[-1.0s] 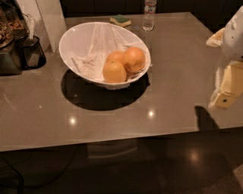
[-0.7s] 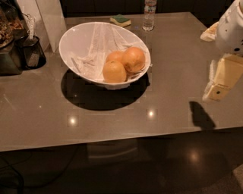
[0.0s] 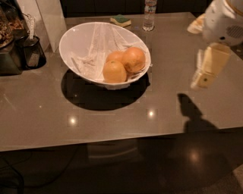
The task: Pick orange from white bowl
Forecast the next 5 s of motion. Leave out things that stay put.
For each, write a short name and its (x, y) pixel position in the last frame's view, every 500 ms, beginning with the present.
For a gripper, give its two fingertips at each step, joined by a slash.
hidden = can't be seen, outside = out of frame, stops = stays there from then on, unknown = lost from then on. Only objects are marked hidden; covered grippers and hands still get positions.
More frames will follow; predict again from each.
robot gripper: (193, 88)/(188, 30) (162, 65)/(153, 13) (154, 66)/(146, 18) (145, 68)/(136, 24) (142, 71)/(134, 30) (135, 73)/(129, 39) (132, 71)/(128, 45) (130, 70)/(127, 47) (129, 70)/(127, 48) (130, 73)/(128, 50) (131, 73)/(129, 48)

